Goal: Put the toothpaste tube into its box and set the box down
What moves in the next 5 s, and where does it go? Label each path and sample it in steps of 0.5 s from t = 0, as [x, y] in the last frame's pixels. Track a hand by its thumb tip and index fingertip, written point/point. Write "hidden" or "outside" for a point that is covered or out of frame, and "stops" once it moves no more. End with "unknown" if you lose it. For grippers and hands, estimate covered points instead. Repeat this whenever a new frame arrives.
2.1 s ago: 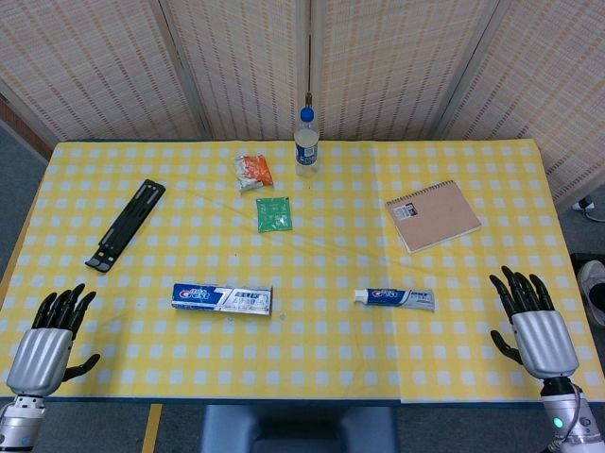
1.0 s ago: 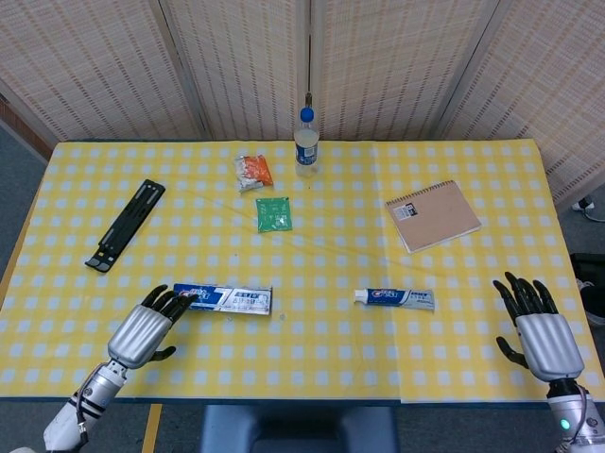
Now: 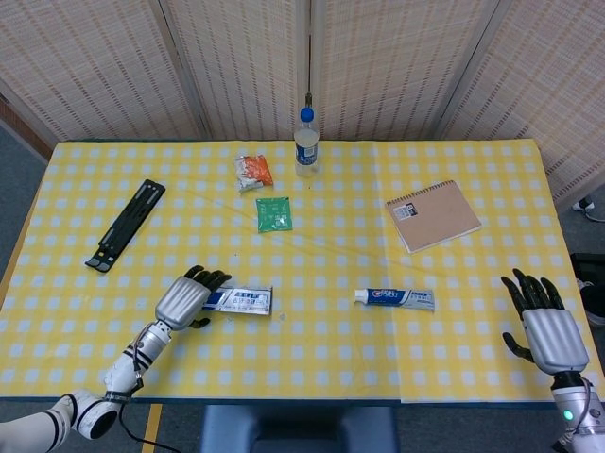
blue and white toothpaste box: [222, 299] [222, 298] [221, 293] [225, 302] [224, 304] [220, 302] [218, 300] [214, 299] [209, 296] [206, 294] [214, 295]
white-capped toothpaste tube: [395, 298] [395, 298] [395, 298] [395, 298] [395, 298] [395, 298] [395, 298] [395, 298] [393, 295] [392, 287] [385, 283]
left robot hand: [209, 320]/[231, 277] [206, 311]/[222, 275] [205, 309]/[214, 281] [210, 319]/[218, 288] [209, 321]/[217, 290] [206, 319]/[214, 288] [204, 318]/[212, 286] [200, 317]/[208, 286] [196, 314]/[203, 284] [193, 312]/[199, 281] [200, 313]/[207, 283]
right robot hand: [504, 333]/[502, 277] [502, 335]/[499, 279] [497, 335]/[492, 280] [467, 330]/[451, 277] [436, 323]/[420, 288] [422, 311]/[408, 282] [418, 310]/[406, 284] [419, 310]/[407, 286] [415, 305]/[406, 284] [416, 297]/[408, 278] [412, 292]/[403, 273]

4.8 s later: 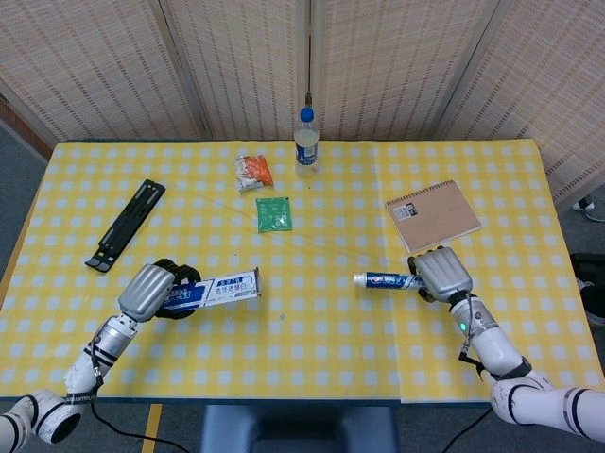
blue and white toothpaste box: [206, 293] [226, 300] [236, 301] [236, 301] [242, 304] [249, 305] [252, 298] [243, 294] [244, 291] [246, 288] [250, 288]
white-capped toothpaste tube: [395, 281] [371, 286] [352, 288] [342, 286] [337, 284] [333, 282] [326, 277] [316, 271] [311, 265] [312, 260] [298, 265]
left robot hand: [193, 310]/[199, 280] [210, 316]/[219, 286] [221, 318]/[230, 288] [221, 318]/[229, 288] [226, 320]/[234, 289] [231, 321]/[239, 290] [236, 317]/[242, 286] [233, 314]/[234, 284] [233, 314]/[233, 281] stops
right robot hand: [421, 291]/[412, 272] [399, 293]/[389, 274] [380, 293]/[370, 275] [369, 290]/[360, 272] [362, 287]/[353, 269] [355, 286]/[348, 268] [346, 282]/[339, 263] [337, 277]/[333, 258] [329, 273]/[326, 252] [328, 265]/[324, 244] [329, 250]/[325, 179]

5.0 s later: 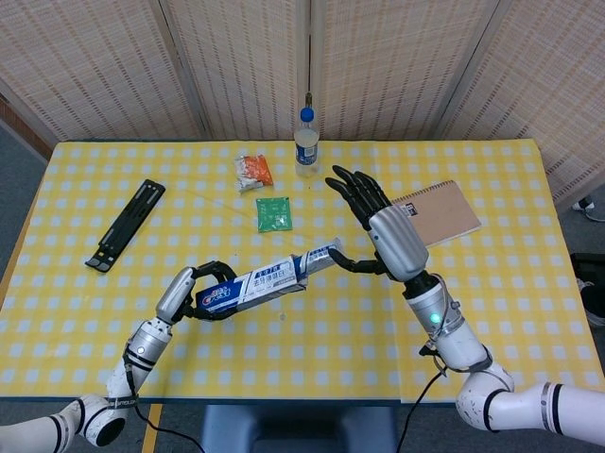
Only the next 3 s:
blue and white toothpaste box: [250, 288] [242, 270] [237, 263] [230, 294] [226, 315] stops
white-capped toothpaste tube: [298, 265] [273, 240] hidden hidden hidden hidden hidden
left robot hand: [234, 310]/[235, 277] [228, 296]/[226, 263] [225, 292]/[221, 258] [216, 313]/[216, 284] [213, 330]/[216, 302] [203, 332]/[213, 273] [171, 322]/[179, 256]
right robot hand: [329, 250]/[325, 179] [344, 243]/[348, 168] [373, 243]/[383, 164] [415, 281]/[411, 216] [435, 293]/[429, 230] [440, 295]/[434, 233] [463, 296]/[459, 234]

